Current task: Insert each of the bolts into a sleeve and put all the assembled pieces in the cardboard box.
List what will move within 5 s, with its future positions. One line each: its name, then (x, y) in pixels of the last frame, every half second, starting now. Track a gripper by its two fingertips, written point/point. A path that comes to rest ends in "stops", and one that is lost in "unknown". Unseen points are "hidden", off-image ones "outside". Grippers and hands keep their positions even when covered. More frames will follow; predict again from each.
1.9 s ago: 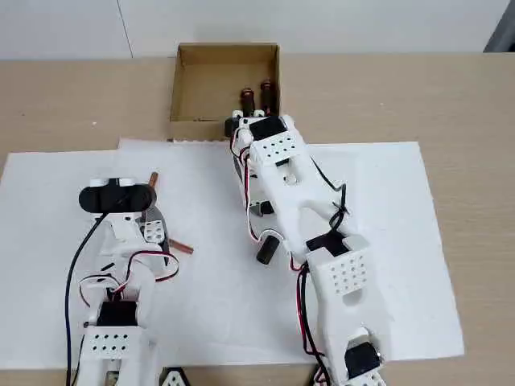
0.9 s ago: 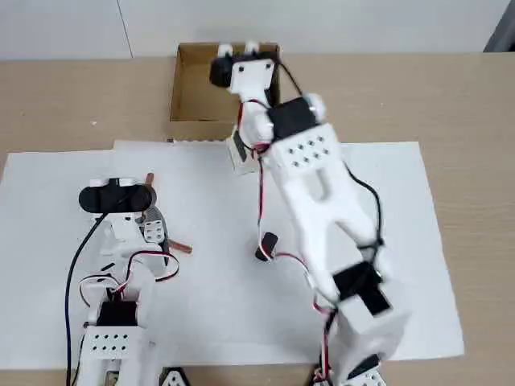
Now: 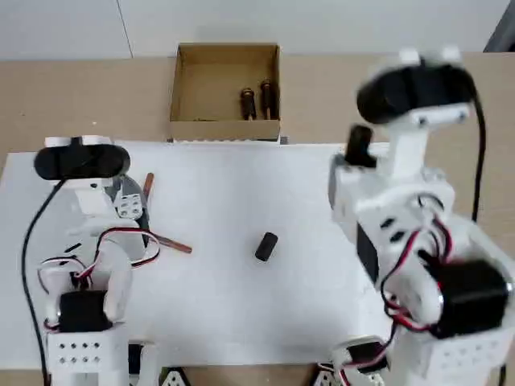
black sleeve: (358, 146) (362, 228) (356, 246) (352, 249) (352, 247) (352, 245) (352, 243) (353, 242) (355, 240) (329, 235) (321, 225)
copper bolt: (164, 240) (164, 240) (164, 240) (164, 240) (163, 237) (163, 234) (162, 231) (190, 193) (218, 155) (209, 124) (168, 112)
left gripper: (114, 176)/(126, 175) (112, 193)/(127, 192) (123, 207)/(143, 196) (135, 238)/(153, 220) (140, 236)/(155, 221) (144, 234)/(157, 222) (149, 232)/(159, 223) (180, 191)/(191, 185) (211, 151)/(222, 148) (203, 115)/(216, 113) (161, 109)/(176, 109)
right gripper: (341, 154)/(368, 158) (345, 220)/(372, 225) (340, 240)/(365, 240) (337, 244)/(362, 243) (337, 242)/(362, 241) (338, 240)/(362, 239) (338, 238)/(362, 237) (339, 238)/(363, 236) (340, 238)/(364, 234) (322, 230)/(342, 225) (313, 223)/(332, 216)

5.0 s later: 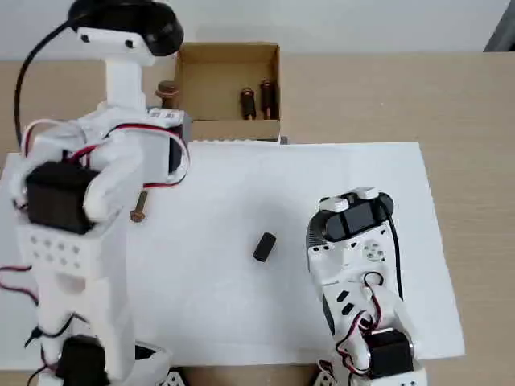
black sleeve: (321, 225) (297, 226) (272, 226) (249, 229) (241, 231) (247, 228) (248, 229) (248, 231) stops
copper bolt: (168, 112) (168, 136) (168, 160) (176, 180) (195, 194) (208, 205) (218, 213) (229, 222) (237, 228) (241, 228) (246, 232)
left gripper: (161, 109)/(176, 109) (159, 133)/(174, 130) (158, 156)/(172, 151) (165, 177)/(180, 169) (184, 190)/(199, 183) (197, 200)/(212, 193) (207, 209)/(222, 203) (217, 217)/(232, 212) (222, 223)/(237, 219) (219, 222)/(235, 224) (203, 206)/(220, 209)
right gripper: (313, 223)/(332, 216) (289, 227)/(308, 219) (265, 231)/(283, 221) (242, 236)/(259, 223) (234, 237)/(249, 220) (240, 233)/(253, 216) (241, 235)/(252, 217) (241, 236)/(251, 217) stops

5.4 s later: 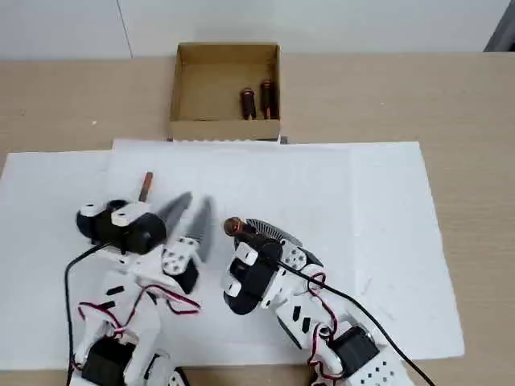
black sleeve: (251, 236) (293, 220) (310, 220) (298, 146) (266, 87) hidden hidden hidden (253, 92) stops
copper bolt: (249, 236) (295, 222) hidden (298, 150) (268, 91) hidden hidden hidden hidden (254, 99) (254, 99)
assembled bolt and sleeve: (248, 106) (248, 106) (248, 106) (248, 106) (248, 106) (247, 107) (237, 110) (231, 112) stops
left gripper: (190, 193)/(208, 197) (158, 207)/(170, 207) (163, 210)/(174, 209) (163, 210)/(174, 209) (163, 210)/(174, 209) (163, 210)/(174, 209) (163, 210)/(174, 209) (163, 210)/(174, 209) (163, 210)/(174, 209) (161, 210)/(172, 209) (155, 208)/(166, 207)
right gripper: (240, 239)/(248, 220) (283, 225)/(302, 214) (302, 224)/(320, 216) (288, 158)/(307, 153) (261, 98)/(276, 91) (249, 98)/(263, 88) (245, 101)/(263, 86) (244, 102)/(265, 86) (245, 104)/(265, 88) (258, 101)/(280, 89) (275, 129)/(300, 124)

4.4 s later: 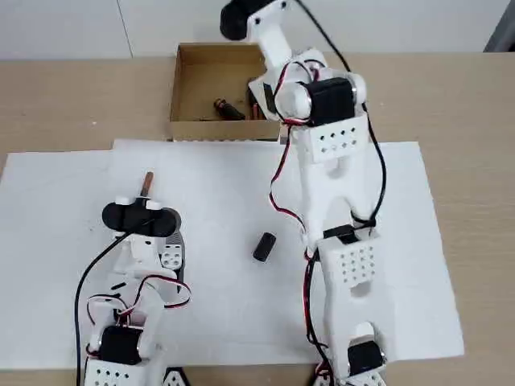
black sleeve: (264, 247) (264, 247) (264, 247) (264, 247) (264, 247) (263, 247) (262, 248) (255, 228) hidden (312, 211) (321, 236)
left gripper: (163, 210)/(174, 209) (157, 209)/(167, 208) (155, 208)/(165, 207) (154, 207)/(165, 207) (154, 207)/(165, 207) (154, 207)/(165, 207) (154, 207)/(165, 207) (154, 207)/(165, 207) (152, 207)/(163, 206) (141, 203)/(153, 202) (125, 190)/(139, 189)
right gripper: (254, 95)/(276, 82) (272, 123)/(296, 117) (263, 181)/(288, 179) (252, 225)/(277, 225) (249, 237)/(274, 239) (248, 246)/(272, 249) (252, 247)/(271, 250) (248, 225)/(266, 227) (265, 215)/(284, 217) (301, 219)/(323, 221) (308, 238)/(331, 243)

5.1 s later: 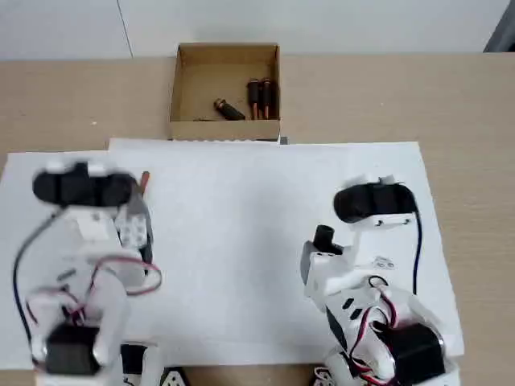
black sleeve: (323, 240) (347, 239) (352, 238) (353, 237) stops
left gripper: (122, 187)/(136, 186) (118, 185)/(135, 185) (120, 187)/(141, 190) (125, 191)/(148, 196) (126, 194)/(147, 200) (126, 197)/(146, 204) (127, 199)/(145, 207) (131, 199)/(142, 204) (133, 197)/(141, 195) (136, 195)/(141, 187) (137, 194)/(141, 180)
right gripper: (309, 242)/(332, 248) (332, 239)/(356, 247) (338, 237)/(361, 246) (338, 236)/(361, 245) stops

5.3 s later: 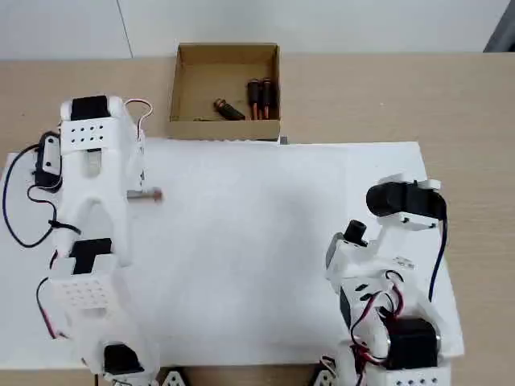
left gripper: (136, 195)/(142, 177) (135, 194)/(146, 169) (128, 192)/(154, 181) (126, 187)/(152, 195) (127, 185)/(149, 202) (131, 186)/(147, 202) (133, 185)/(145, 200) (135, 185)/(145, 197) (138, 184)/(145, 193) stops

